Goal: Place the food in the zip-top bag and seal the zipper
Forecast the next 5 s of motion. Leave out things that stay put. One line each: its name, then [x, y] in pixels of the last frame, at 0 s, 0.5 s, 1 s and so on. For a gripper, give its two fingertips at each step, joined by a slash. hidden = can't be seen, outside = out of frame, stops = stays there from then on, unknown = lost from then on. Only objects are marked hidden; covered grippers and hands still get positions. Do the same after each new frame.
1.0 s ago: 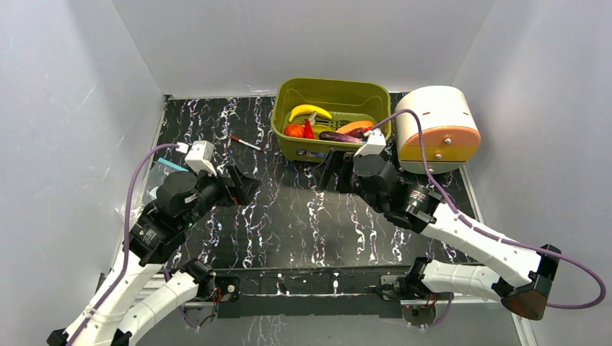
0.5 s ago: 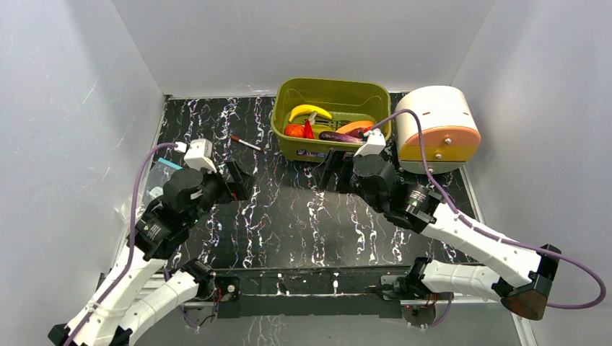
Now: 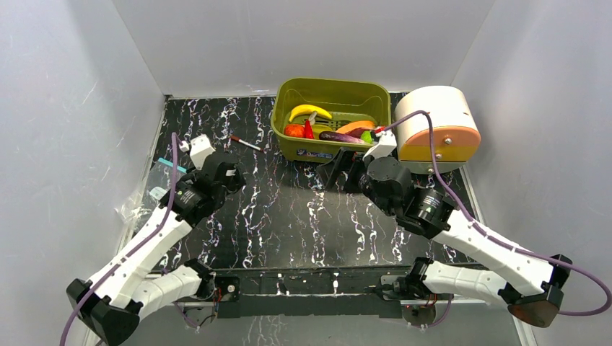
clear zip-top bag with blue zipper: [169, 198] [169, 198] [169, 198] [169, 198] [171, 200] [184, 191] [198, 182] [216, 173] [235, 172] [245, 184] [245, 185]
robot's left gripper: [218, 183]/[235, 175] [200, 182]/[207, 175] [190, 202]/[197, 188] [199, 205]/[206, 191] [203, 199]/[205, 195] [207, 199]/[207, 199] [213, 189]/[213, 189] [237, 183]/[237, 183] [249, 201]/[249, 201] stops
robot's right gripper: [318, 168]/[345, 169] [321, 169]/[346, 168] [324, 171]/[349, 170] [325, 170]/[350, 170] [325, 171]/[349, 170] [324, 171]/[349, 170] [320, 172]/[345, 172] [306, 180]/[316, 180] [271, 173]/[279, 175] [266, 167]/[271, 169] [269, 168]/[273, 170]

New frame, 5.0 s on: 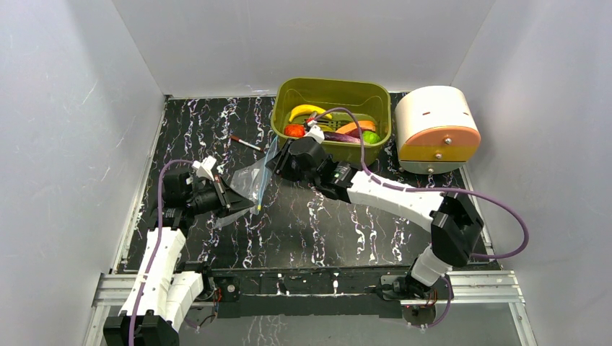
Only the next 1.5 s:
robot's left gripper: [252, 203]/[252, 203] [253, 204]/[253, 204] [245, 196]/[256, 188] [242, 179]/[258, 174]

